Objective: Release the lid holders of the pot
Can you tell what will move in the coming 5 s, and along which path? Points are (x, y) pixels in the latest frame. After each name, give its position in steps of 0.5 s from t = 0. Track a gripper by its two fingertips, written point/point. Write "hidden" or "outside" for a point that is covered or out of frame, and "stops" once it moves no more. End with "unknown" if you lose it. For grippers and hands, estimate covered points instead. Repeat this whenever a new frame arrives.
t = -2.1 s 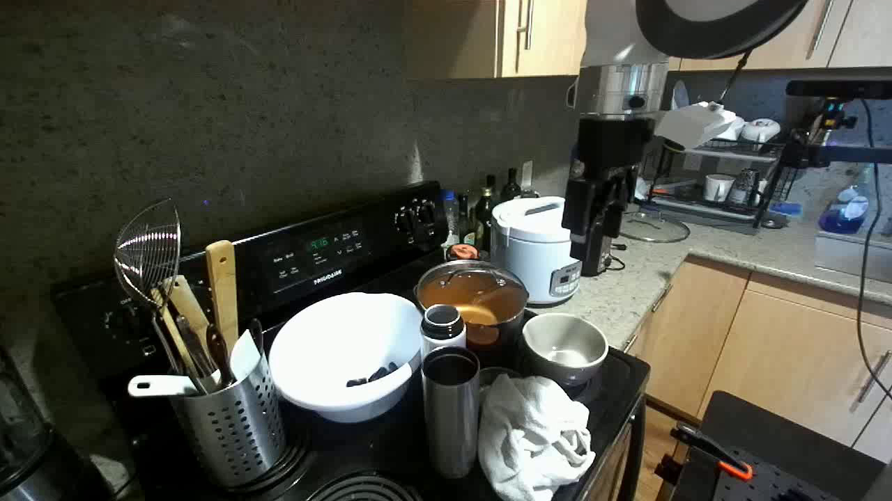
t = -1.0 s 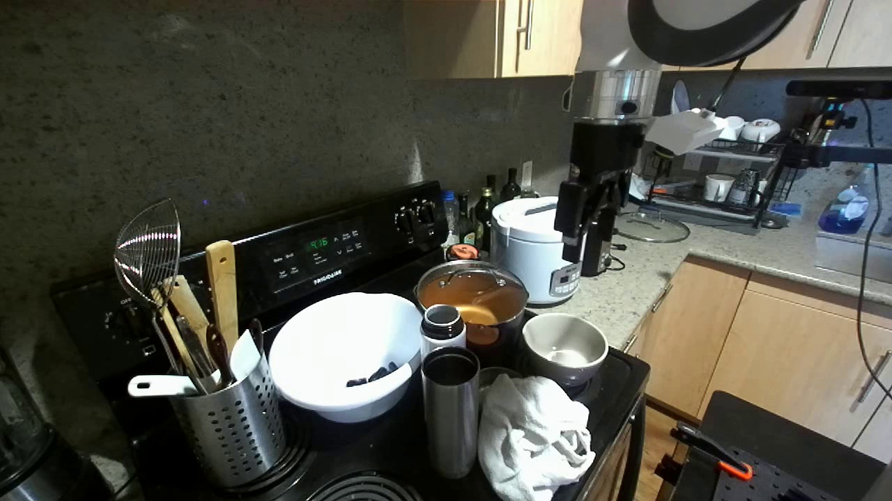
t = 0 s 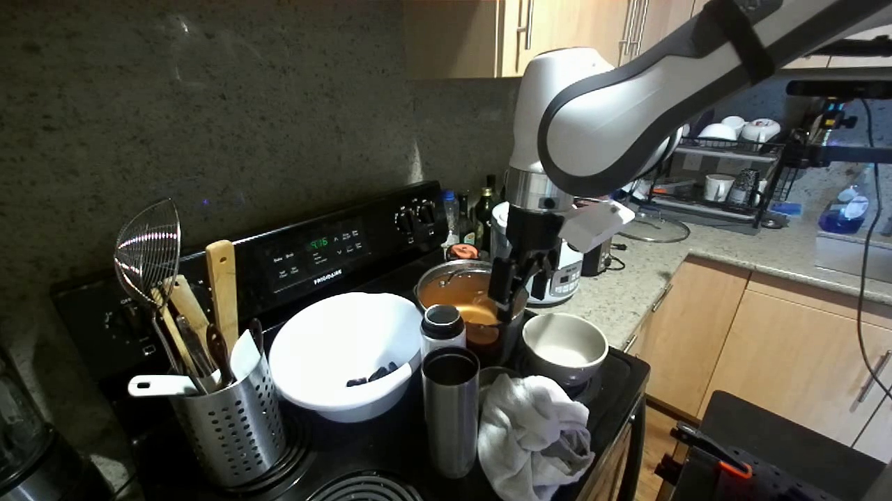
orange lid holder: (481, 335) (481, 335) (481, 335) (481, 335) (482, 335) (491, 333) (502, 331) (504, 327) stops
gripper: (536, 297)/(506, 318) (521, 304)/(495, 330) (505, 304)/(481, 331) (494, 302)/(474, 327) (478, 315)/(470, 325) (484, 320)/(480, 324) (499, 317)/(493, 321) (506, 314)/(498, 317) (509, 312)/(501, 313) stops

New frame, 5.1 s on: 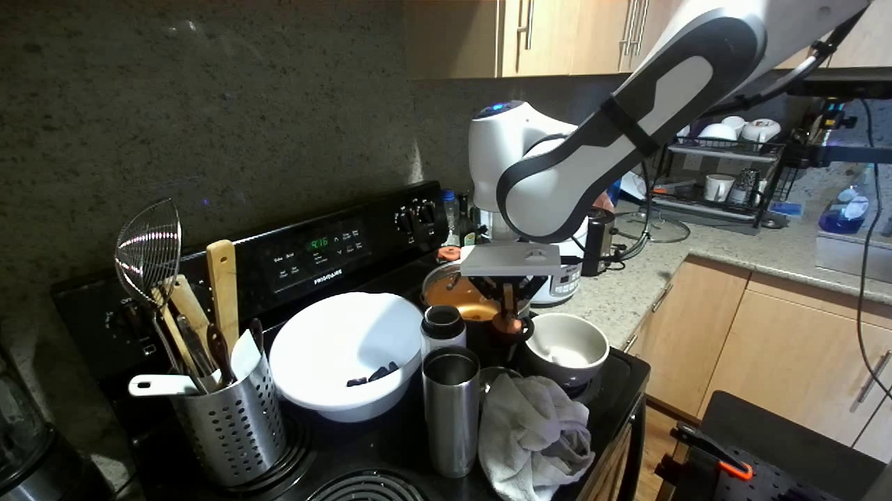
gripper: (514, 312)/(505, 312) (515, 312)/(505, 311) (525, 303)/(487, 301) (511, 267)/(461, 270) (483, 209)/(440, 216) (472, 199)/(440, 211) (465, 212)/(440, 227) (467, 222)/(446, 237) (471, 224)/(450, 239) (479, 228)/(458, 243) (474, 238)/(454, 253)

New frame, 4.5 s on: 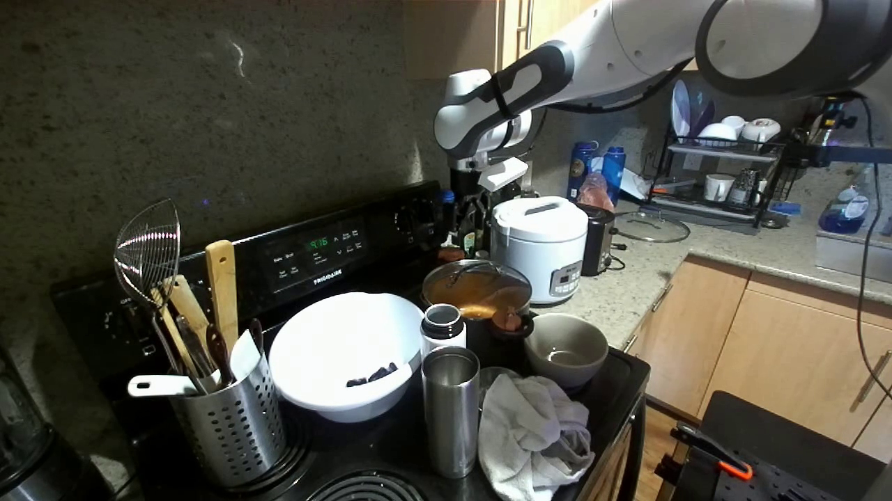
gripper: (479, 229)/(459, 243) (474, 239)/(454, 254) (474, 245)/(454, 261) (470, 249)/(451, 265) (462, 244)/(443, 259) (462, 247)/(451, 256) (461, 250)/(460, 251) (464, 249)/(455, 255) (469, 244)/(450, 258) (469, 249)/(455, 259) (466, 253)/(462, 256)

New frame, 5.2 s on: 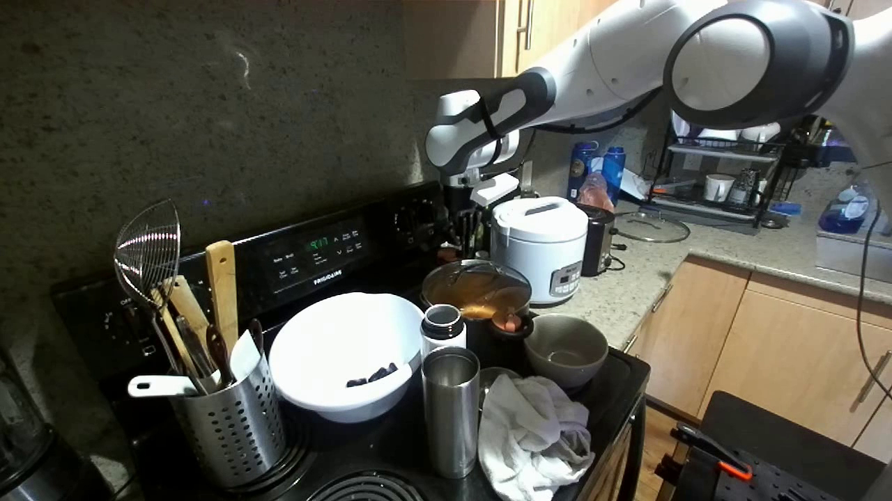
gripper: (466, 253)/(462, 256) (472, 252)/(467, 255) (475, 252)/(470, 254) (474, 253)/(468, 255) (472, 253)/(465, 255) (470, 254)/(463, 255) (468, 255)/(461, 255) (466, 255)/(459, 255) (462, 255)/(456, 254) (456, 255)/(449, 253) (463, 243)/(436, 238)

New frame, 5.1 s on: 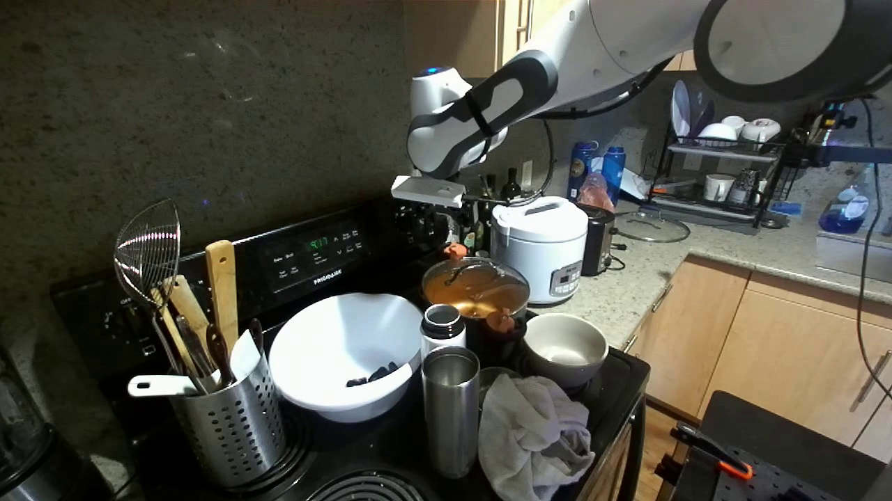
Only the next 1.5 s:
gripper: (463, 237)/(431, 231) (472, 215)/(431, 213) (518, 205)/(472, 210) (559, 200)/(511, 210)

